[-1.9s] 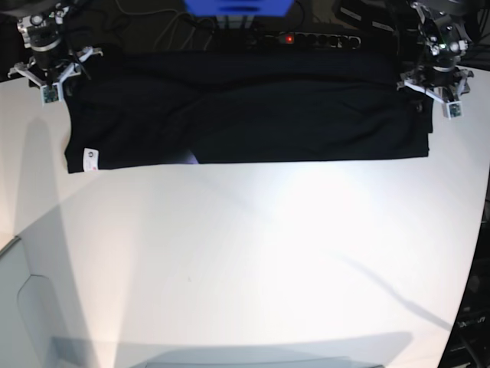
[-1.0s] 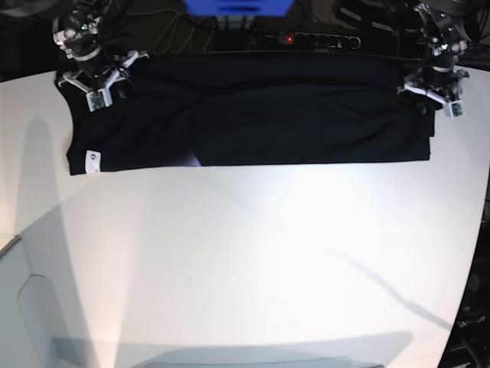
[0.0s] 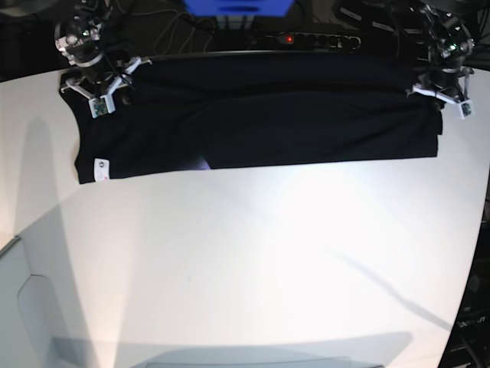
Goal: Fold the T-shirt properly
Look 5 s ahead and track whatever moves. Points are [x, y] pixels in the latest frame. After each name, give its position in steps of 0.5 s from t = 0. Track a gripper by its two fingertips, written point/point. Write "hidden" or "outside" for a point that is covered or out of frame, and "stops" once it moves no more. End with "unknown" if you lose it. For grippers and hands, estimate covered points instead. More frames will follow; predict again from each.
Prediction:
black T-shirt: [250, 112] [249, 112] [249, 113] [246, 116] [225, 117] [212, 118] [203, 118] [198, 119] [196, 119] stops
robot's left gripper: [436, 107]/[432, 108] [443, 103]/[424, 110] [430, 111]/[427, 112] [434, 139]/[431, 139] [354, 133]/[351, 133] [288, 126]/[285, 126] [256, 135]/[253, 135] [235, 127]/[232, 126] [222, 131]/[219, 130] [213, 132]/[210, 131] [220, 137]/[198, 127]

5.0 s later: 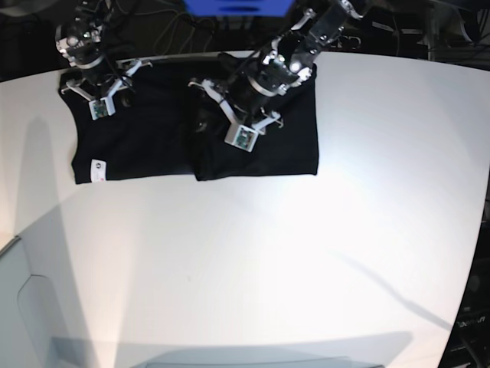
robot's left gripper: [220, 137]/[198, 127] [310, 126]/[287, 121] [280, 91]/[275, 89] [261, 77]/[258, 75] [305, 108]/[302, 108] [335, 136]/[329, 136] [328, 118]/[312, 121] [310, 124]/[306, 125] [310, 138]/[308, 138] [312, 138]/[309, 138] [315, 142]/[312, 142]
robot's right gripper: [130, 102]/[116, 106] [130, 105]/[116, 109] [130, 106]/[116, 110] [130, 106]/[116, 110] [130, 106]/[116, 110] [130, 107]/[116, 111] [129, 109]/[115, 113] [126, 129]/[111, 133] [216, 122]/[202, 131] [229, 101]/[217, 112] [130, 129]/[115, 134]

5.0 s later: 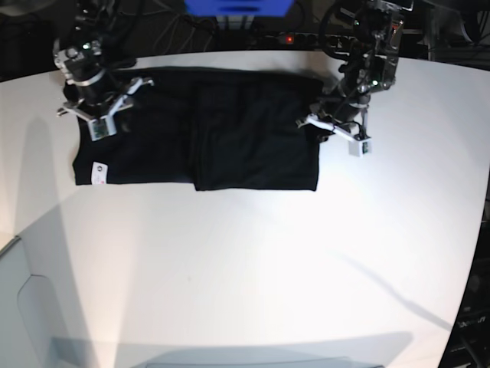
black T-shirt: [197, 129] [198, 130] [203, 133] [211, 138] [209, 132] [210, 137] [236, 142] [266, 146] [272, 150] [276, 150] [277, 150]
robot's left gripper: [315, 142]/[312, 142] [316, 142]/[313, 142] [316, 142]/[313, 142] [322, 144]/[320, 145] [329, 146]/[326, 147] [328, 146]/[326, 147] [327, 151]/[325, 152] stops
robot's right gripper: [130, 129]/[115, 134] [97, 137]/[80, 138] [97, 140]/[81, 140] [115, 144]/[108, 145] [110, 135]/[107, 136] [105, 155]/[101, 156] [195, 163]/[192, 166] [296, 163]/[293, 167] [318, 163]/[316, 167] [335, 166]/[333, 170] [330, 181]/[318, 198]

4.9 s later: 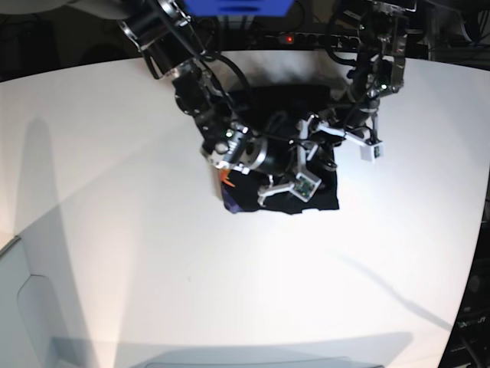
robot's left gripper: [328, 147]/[321, 149] [329, 152]/[318, 156] [344, 136]/[308, 143] [312, 175]/[273, 178] [311, 168]/[271, 169] [299, 163]/[284, 163] [300, 128]/[285, 128] [299, 141]/[273, 144] [336, 166]/[310, 173] [314, 171]/[285, 172] [303, 169]/[293, 170]
robot's right gripper: [335, 166]/[324, 183] [279, 203]/[261, 219] [248, 175]/[230, 189] [218, 171]/[199, 183] [215, 167]/[196, 179] [215, 167]/[196, 179] [216, 168]/[197, 180] [215, 168]/[196, 180] [215, 163]/[197, 175] stops

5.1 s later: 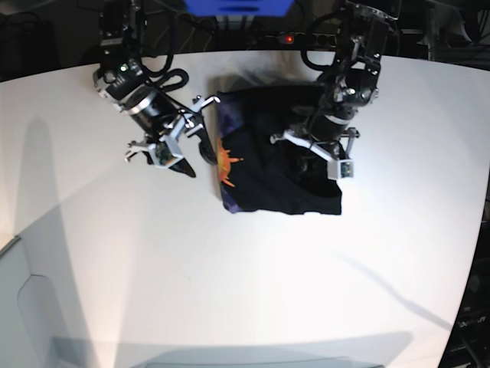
robot's left gripper: [301, 170]/[295, 171] [314, 148]/[313, 148] [321, 121]/[320, 121] [330, 121]/[312, 123] [345, 150]/[328, 150] [418, 135]/[406, 143] [391, 130]/[380, 139] [408, 140]/[397, 149] [449, 126]/[440, 137] [443, 121]/[434, 132] [425, 115]/[415, 125]
robot's right gripper: [215, 162]/[197, 174] [216, 163]/[197, 174] [217, 162]/[199, 174] [218, 162]/[199, 174] [218, 163]/[200, 175] [265, 131]/[252, 142] [244, 125]/[242, 128] [264, 149]/[261, 152] [318, 94]/[316, 98] [276, 145]/[273, 148] [240, 199]/[237, 201]

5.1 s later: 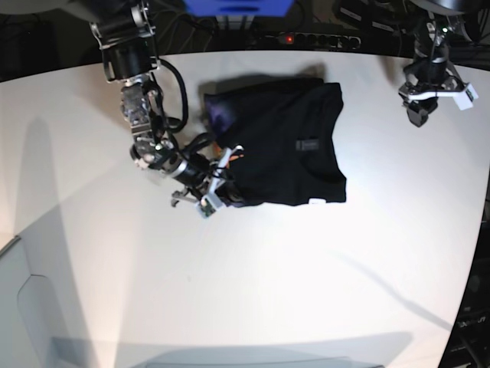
black T-shirt: [275, 143] [275, 143] [275, 143] [268, 146] [260, 151] [214, 159] [191, 145] [192, 144] [197, 143] stops
robot's left gripper: [426, 116]/[416, 126] [374, 134]/[357, 146] [336, 145]/[318, 155] [334, 140]/[317, 151] [308, 153]/[304, 155] [245, 190]/[241, 187] [183, 175]/[183, 169] [194, 188]/[192, 176] [189, 249]/[180, 211] [383, 225]/[350, 212] [438, 150]/[406, 147]
robot's right gripper: [241, 197]/[238, 199] [209, 218]/[205, 220] [185, 200]/[182, 202] [178, 200]/[175, 201] [146, 209]/[142, 210] [78, 207]/[74, 207] [49, 189]/[46, 189] [53, 185]/[50, 184] [58, 190]/[55, 189] [148, 140]/[147, 140] [167, 116]/[166, 116]

